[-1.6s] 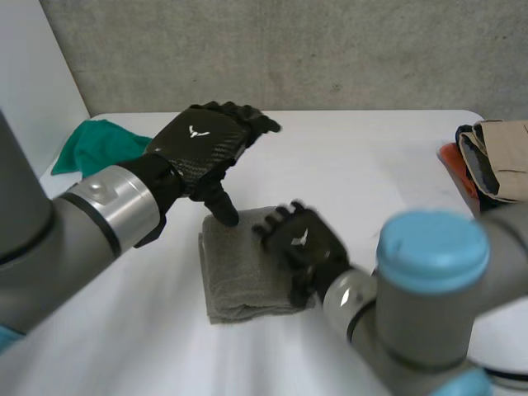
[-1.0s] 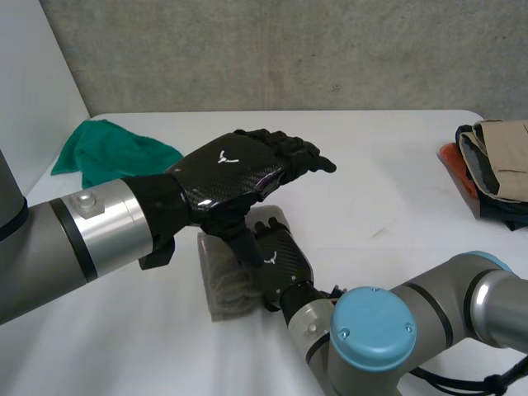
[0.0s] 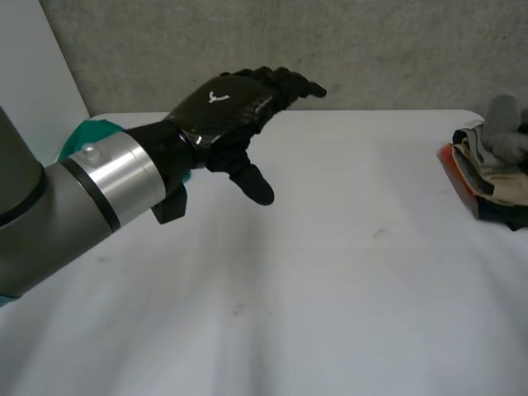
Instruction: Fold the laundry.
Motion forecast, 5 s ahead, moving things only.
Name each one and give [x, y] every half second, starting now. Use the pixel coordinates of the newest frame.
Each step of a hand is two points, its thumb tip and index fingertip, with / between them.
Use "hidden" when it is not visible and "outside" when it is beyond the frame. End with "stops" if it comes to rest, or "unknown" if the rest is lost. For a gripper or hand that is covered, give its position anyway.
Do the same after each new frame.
green towel: [119, 158] [119, 158] [119, 157] [120, 154] [120, 151] [165, 186] [220, 230] [222, 226] [219, 217] [235, 227] [243, 228]
left robot hand: [269, 200]/[324, 93] [277, 165]/[328, 43] [258, 142]/[299, 23] [200, 136]/[220, 49] [141, 131]/[142, 75] [146, 161]/[155, 108] [167, 199]/[192, 142] [158, 200]/[178, 147] [176, 210]/[191, 170] [193, 228]/[201, 206] [175, 240]/[180, 216]
right robot hand: outside outside outside outside [375, 263]/[338, 196] [360, 284]/[326, 212] [343, 310]/[310, 231] [296, 306]/[263, 242] [300, 266]/[259, 212] [324, 255]/[263, 189] [353, 254]/[306, 204]

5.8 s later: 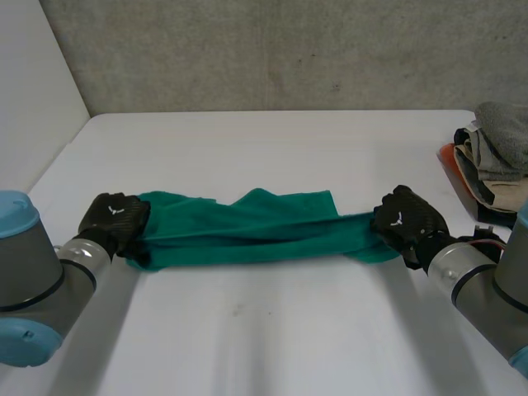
green towel: [257, 229] [244, 231] [228, 206] [213, 183] [209, 187] [196, 130] [229, 145] [261, 202] [267, 210] [271, 214] [282, 195]
left robot hand: [145, 261]/[147, 231] [109, 191]/[116, 167] [110, 119]/[119, 84] [93, 79]/[100, 50] [103, 99]/[114, 65] outside [132, 229]/[142, 202] [126, 248]/[133, 222] [115, 249]/[123, 225] [121, 243]/[131, 216] [96, 200]/[103, 175]
right robot hand: [400, 252]/[375, 227] [431, 243]/[372, 177] [384, 208]/[351, 137] [370, 110]/[352, 71] [334, 179]/[316, 150] outside [394, 229]/[375, 200] [404, 232]/[385, 203] [421, 235]/[390, 178] [418, 228]/[397, 191] [487, 189]/[462, 168]

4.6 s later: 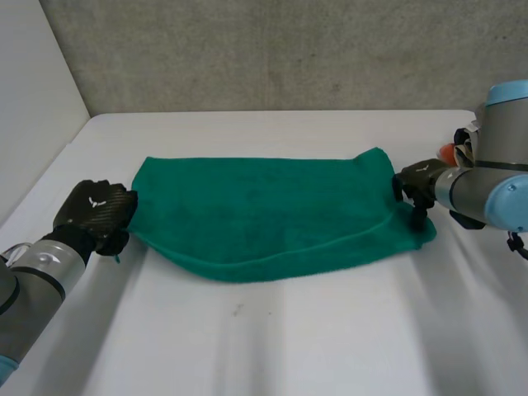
green towel: [272, 215] [285, 190] [285, 221] [196, 153] [181, 125] [208, 137] [246, 158] [277, 183] [279, 220] [280, 282] [271, 240]
left robot hand: [124, 243]/[133, 215] [89, 190]/[96, 165] [106, 194]/[125, 167] [86, 45]/[89, 21] outside outside outside [100, 156]/[118, 125] [105, 252]/[124, 221] [92, 373]/[117, 338] [127, 178]/[140, 153]
right robot hand: [416, 226]/[398, 196] [505, 180]/[478, 161] [488, 169]/[467, 144] [455, 21]/[466, 0] [304, 174]/[284, 122] [330, 175]/[306, 125] [400, 137]/[379, 99] [458, 124]/[438, 96] [466, 210]/[440, 182] [495, 299]/[460, 271] [447, 195]/[422, 153]

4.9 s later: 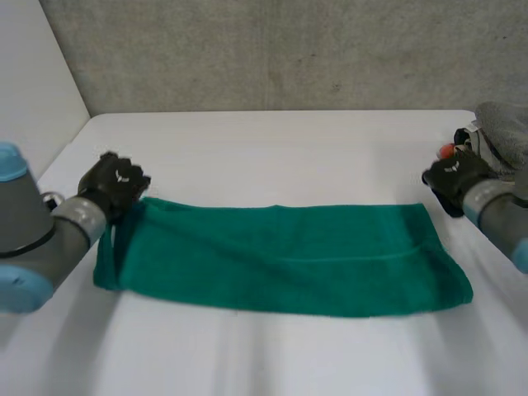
green towel: [280, 258] [235, 169] [198, 148] [169, 165] [280, 198] [276, 131] [279, 126] [288, 254] [287, 212] [286, 170] [285, 163]
left robot hand: [132, 208]/[147, 185] [107, 56]/[114, 25] [95, 17]/[103, 0] outside [81, 173]/[92, 140] [95, 81]/[108, 46] [104, 149]/[117, 114] [101, 333]/[127, 295] [117, 271]/[138, 236] [134, 210]/[149, 177] [136, 197]/[152, 166]
right robot hand: [454, 214]/[426, 180] [418, 119]/[407, 44] [309, 224]/[295, 165] [314, 215]/[304, 191] [510, 144]/[478, 116] [466, 58]/[451, 25] [464, 122]/[445, 88] [499, 296]/[461, 265] [475, 239]/[446, 207] [452, 182]/[431, 149] [450, 170]/[431, 137]

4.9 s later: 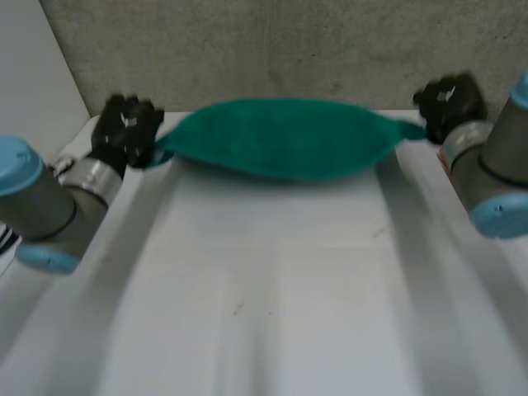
green towel: [285, 137] [289, 269] [286, 246] [292, 234] [306, 236] [344, 245] [286, 253] [286, 257] [273, 267] [250, 278] [244, 280]
left robot hand: [147, 161]/[158, 130] [94, 343]/[125, 309] [137, 240]/[157, 213] [166, 191]/[186, 150] [178, 216]/[206, 149] [182, 222]/[212, 147] [178, 220]/[208, 139] [194, 227]/[226, 145] [209, 255]/[234, 171] [223, 287]/[238, 200] [241, 265]/[274, 174]
right robot hand: [433, 137]/[418, 103] [518, 302]/[483, 271] [464, 218]/[444, 188] [436, 187]/[420, 142] [462, 231]/[443, 185] [511, 223]/[499, 199] [300, 280]/[271, 242] [371, 274]/[346, 235] [355, 273]/[327, 222] [295, 280]/[261, 212] [287, 303]/[246, 238]

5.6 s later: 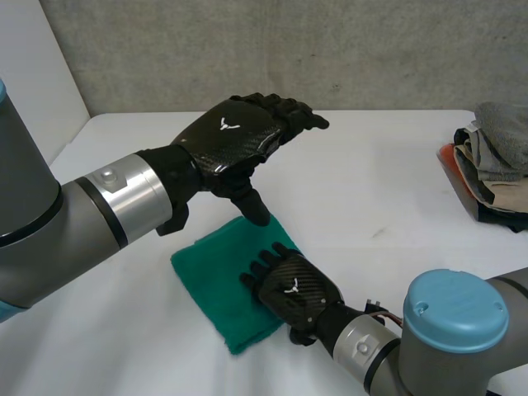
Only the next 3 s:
grey folded towel: [505, 140] [505, 140] [504, 144] [503, 149] [502, 153] stops
green towel: [241, 279] [237, 268] [326, 220] [438, 162] [505, 130] stops
left robot hand: [264, 221]/[327, 125] [268, 231]/[333, 134] [272, 216]/[334, 115] [275, 196]/[333, 88] [287, 185]/[346, 68] [192, 119]/[194, 26] [135, 79]/[103, 0]
right robot hand: [294, 337]/[243, 279] [284, 301]/[249, 258] outside outside outside outside [446, 85]/[464, 0]

